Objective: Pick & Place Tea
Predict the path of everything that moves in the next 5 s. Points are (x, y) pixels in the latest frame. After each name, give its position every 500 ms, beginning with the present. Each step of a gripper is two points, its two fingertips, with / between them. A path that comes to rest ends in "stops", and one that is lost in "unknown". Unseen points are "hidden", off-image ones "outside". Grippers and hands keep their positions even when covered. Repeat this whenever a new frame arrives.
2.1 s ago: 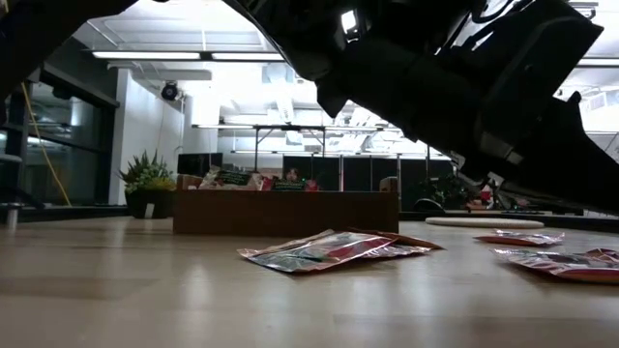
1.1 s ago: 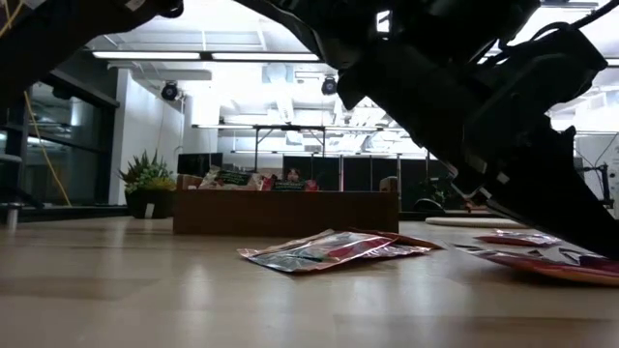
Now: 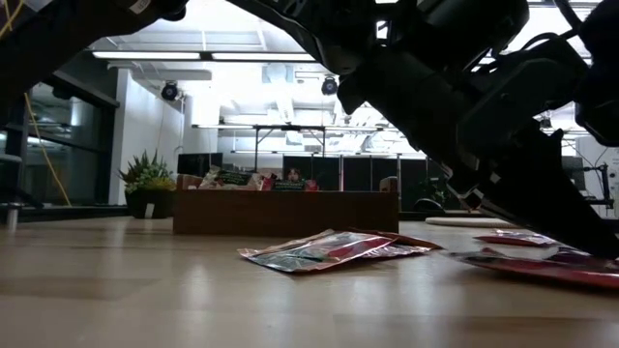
pink tea packet: (590, 258) (588, 257) (588, 254) hidden hidden hidden hidden (404, 60) stops
robot's left gripper: (588, 300)/(588, 300) (591, 300)/(591, 300) (591, 276)/(591, 276) (554, 227)/(554, 227) (452, 147)/(452, 147) (379, 89)/(379, 89) (358, 50)/(358, 50) (344, 12)/(344, 11) (360, 26)/(361, 3) (379, 79)/(388, 38) (391, 73)/(400, 31)
robot's right gripper: outside outside outside outside outside (552, 97)/(552, 97) (463, 43)/(463, 43) (418, 52)/(418, 52) stops

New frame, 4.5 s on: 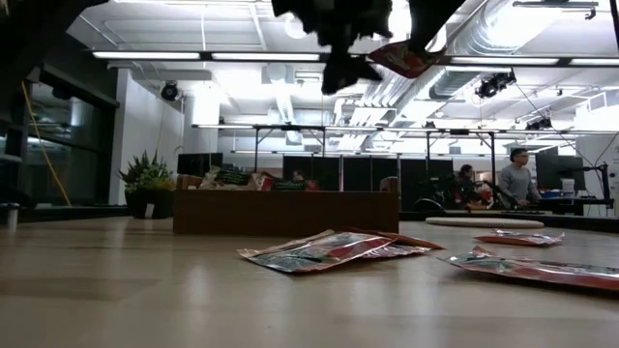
pink tea packet: (405, 59) (405, 58) (411, 42) (414, 35) (414, 39) (403, 67) (381, 51) (353, 16) (329, 39) (305, 78) (296, 109)
robot's left gripper: (379, 79)/(388, 38) (391, 73)/(400, 31) (399, 70)/(406, 31) (412, 54)/(417, 27) (416, 39)/(416, 38) (403, 64)/(403, 64) (397, 39)/(397, 39) outside (338, 4)/(338, 4) (311, 74)/(311, 74) (292, 108)/(292, 108)
robot's right gripper: (420, 52)/(420, 52) (420, 52)/(420, 52) (424, 47)/(424, 47) (431, 28)/(431, 28) (434, 28)/(434, 28) outside outside outside outside/(493, 5) outside/(488, 1) outside

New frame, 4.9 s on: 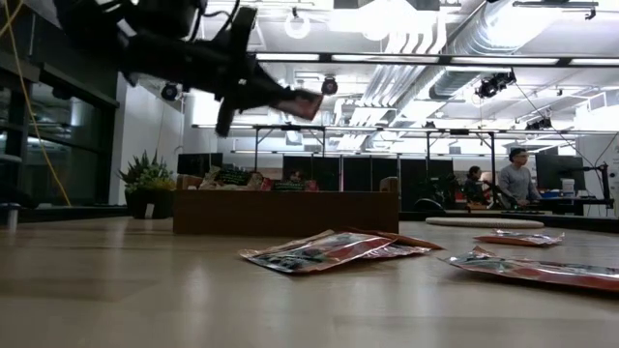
pink tea packet: (296, 103) (297, 129) (295, 155) (291, 173) (292, 181) (296, 186) stops
wooden tea box: (286, 210) (286, 210) (286, 210) (287, 210) (289, 211) (295, 211) (303, 211) stops
robot's left gripper: (296, 99)/(296, 99) (295, 134)/(295, 134) (294, 144)/(294, 144) (292, 164)/(292, 164) (293, 164)/(294, 163) (299, 158)/(306, 144) (310, 154)/(319, 146) (307, 141)/(314, 135) (291, 158)/(295, 150) (295, 164)/(298, 156) (295, 174)/(298, 166)

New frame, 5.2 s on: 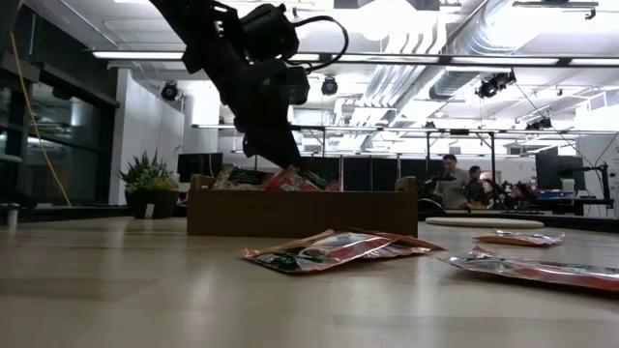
pink tea packet: (300, 187) (300, 188) (301, 189) (311, 180) (308, 184) (304, 187) (305, 186) (306, 188) (306, 196) (310, 193) (311, 192)
robot's left gripper: (296, 172)/(299, 164) (297, 169)/(298, 166) (299, 169)/(299, 169) (311, 160)/(311, 160) (299, 166)/(299, 166) (297, 165)/(297, 165) (296, 163)/(296, 163) (288, 167)/(288, 167) (296, 181)/(296, 181) (296, 176)/(297, 175) (298, 148)/(310, 143)

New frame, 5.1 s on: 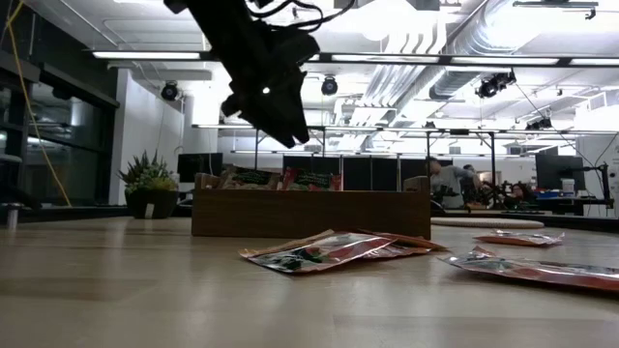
robot's left gripper: (294, 145)/(307, 141) (278, 145)/(291, 141) (269, 153)/(280, 149) (267, 155)/(274, 149) (261, 174)/(267, 163) stops
robot's right gripper: outside (437, 10)/(443, 23) (385, 54)/(391, 64) (349, 134)/(357, 142) (339, 180)/(350, 188) (327, 199)/(349, 214) (326, 207)/(348, 222) (314, 213)/(336, 229) (311, 214)/(331, 229) (324, 225)/(325, 225) (320, 217)/(320, 217)

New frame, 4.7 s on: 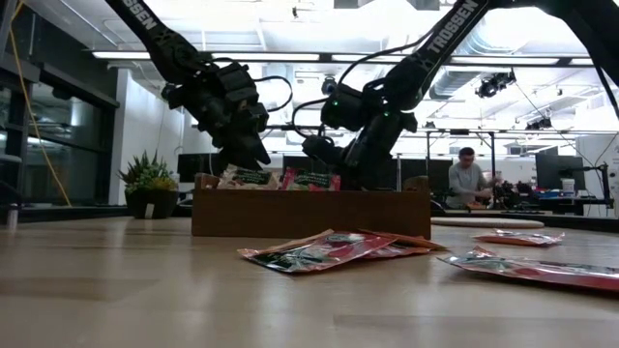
orange tea packet: hidden hidden (327, 175) (331, 158) (344, 136) (360, 140) (374, 160) (380, 172) (375, 171) stops
robot's right gripper: (324, 225)/(324, 225) (320, 206)/(320, 206) (325, 168)/(325, 168) (332, 140)/(332, 140) (344, 110)/(344, 110) (350, 99)/(350, 99) (372, 127)/(372, 127) (377, 156)/(377, 156) (367, 146)/(367, 146) stops

